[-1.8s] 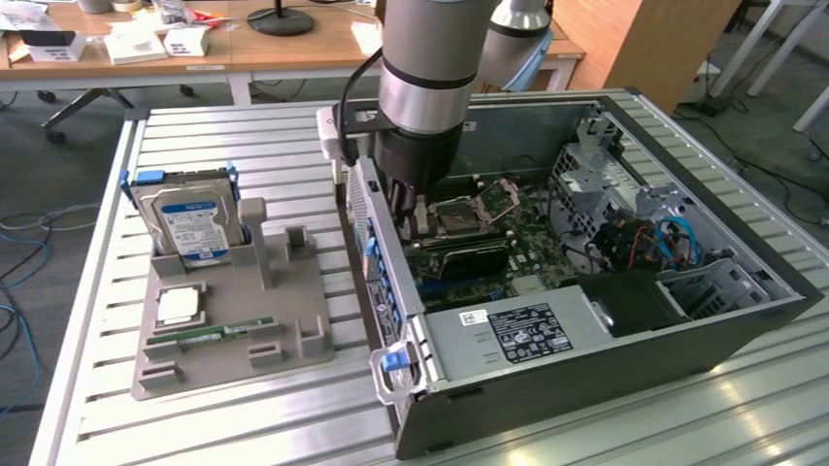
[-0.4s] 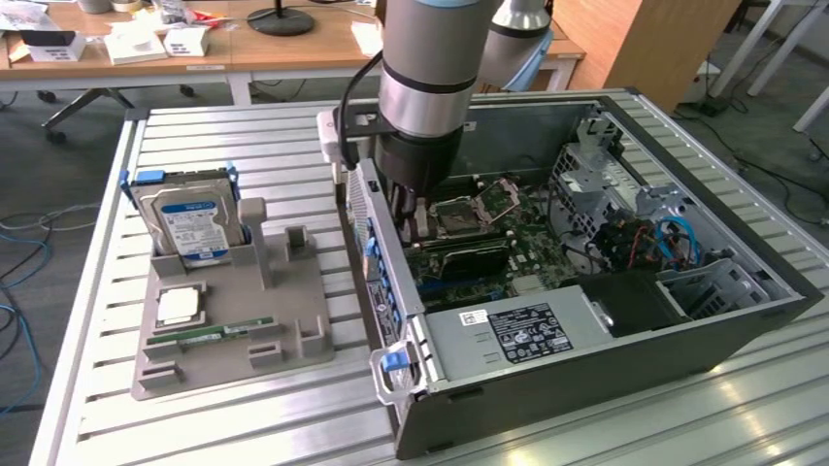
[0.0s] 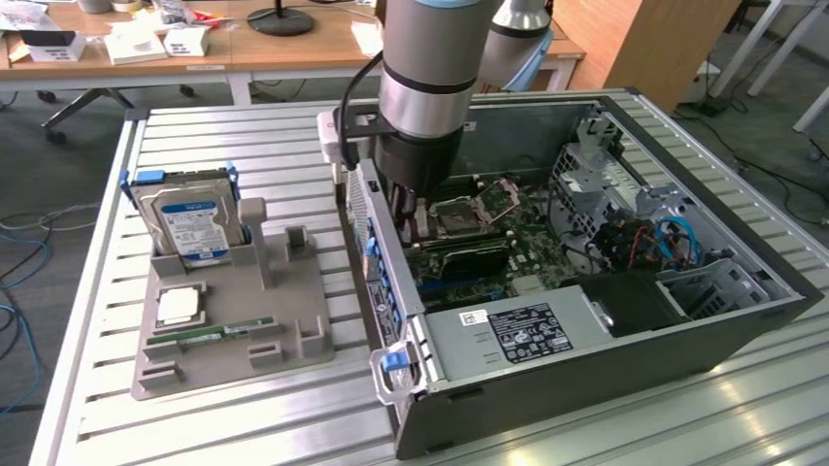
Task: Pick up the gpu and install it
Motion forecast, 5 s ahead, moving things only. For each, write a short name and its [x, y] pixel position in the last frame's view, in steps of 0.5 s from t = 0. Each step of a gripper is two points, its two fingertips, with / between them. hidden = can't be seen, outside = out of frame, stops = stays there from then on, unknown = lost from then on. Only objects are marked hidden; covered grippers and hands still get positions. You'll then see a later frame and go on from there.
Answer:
thin metal CPU socket lever: [425, 236] [426, 234] [428, 232] [431, 229] [437, 229] [443, 228] [449, 227] [455, 227] stops
gripper: [399, 248]/[399, 249] [403, 248]/[403, 248] [406, 247]/[406, 248] [414, 246]/[415, 246] [423, 245]/[423, 245] [434, 243]/[434, 243] [445, 241]/[445, 242] [453, 240]/[453, 240] stops

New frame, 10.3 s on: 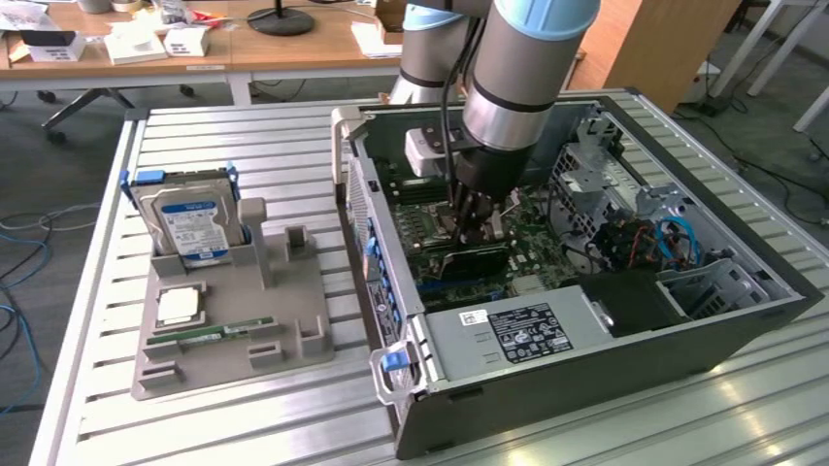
gripper: [458, 250]/[459, 250] [458, 250]/[459, 250] [456, 251]/[456, 251] [455, 251]/[455, 252] [455, 251]/[455, 252] [455, 252]/[455, 252] [455, 252]/[455, 252] [455, 252]/[455, 253] [455, 250]/[455, 250] [458, 239]/[458, 239] [460, 231]/[460, 232]

